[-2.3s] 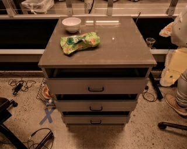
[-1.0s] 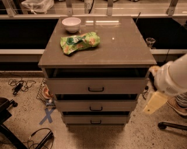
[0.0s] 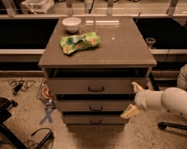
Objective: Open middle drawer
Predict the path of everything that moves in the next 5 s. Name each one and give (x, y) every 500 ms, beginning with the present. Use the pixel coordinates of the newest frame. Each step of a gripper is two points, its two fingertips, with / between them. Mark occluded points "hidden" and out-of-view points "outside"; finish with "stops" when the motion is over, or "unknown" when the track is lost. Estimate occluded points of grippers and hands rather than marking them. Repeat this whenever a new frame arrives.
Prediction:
robot gripper: (132, 83)/(122, 116) (131, 83)/(120, 116) (128, 87)/(119, 119) (125, 93)/(118, 124) (120, 96)/(115, 126) (117, 95)/(113, 122) (114, 94)/(111, 120) (111, 96)/(108, 116) (108, 98)/(106, 112) (108, 101)/(108, 110) (108, 102)/(108, 110)

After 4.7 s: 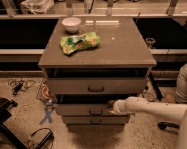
gray drawer with black handle: (96, 106) (96, 106) (96, 106) (96, 106) (96, 106) (96, 106) (96, 106) (96, 106) (96, 107) (96, 108) (96, 110)
robot gripper: (108, 102)/(108, 110) (108, 102)/(108, 110) (108, 102)/(108, 110) (108, 102)/(108, 110) (108, 102)/(108, 110) (109, 101)/(108, 114) (112, 96)/(110, 124) (111, 97)/(109, 123) (111, 101)/(110, 119) (111, 106)/(111, 117) (112, 110)/(112, 120)

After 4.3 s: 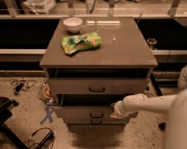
gray drawer with black handle: (96, 107) (96, 109) (96, 111) (96, 113) (96, 113) (96, 114) (96, 116) (96, 117) stops
robot gripper: (111, 104)/(111, 116) (112, 109)/(112, 119) (112, 113)/(113, 121) (112, 116)/(113, 123) (112, 118)/(113, 125) (111, 120)/(112, 127) (110, 122)/(112, 130) (109, 125)/(111, 133) (108, 127)/(110, 135) (106, 123)/(112, 140) (106, 114)/(117, 146)

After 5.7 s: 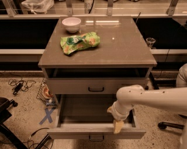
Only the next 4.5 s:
gray drawer with black handle: (96, 118) (96, 118) (96, 118) (96, 118) (96, 118) (96, 118) (96, 121) (96, 124) (96, 126) (96, 126)
robot gripper: (107, 111)/(115, 133) (113, 109)/(116, 117) (115, 109)/(116, 111) (113, 111)/(114, 114) (111, 116)/(112, 118) (112, 122)/(113, 125) (113, 130)/(115, 133) (113, 133)/(115, 136) (113, 142)/(115, 144) (113, 142)/(115, 145)

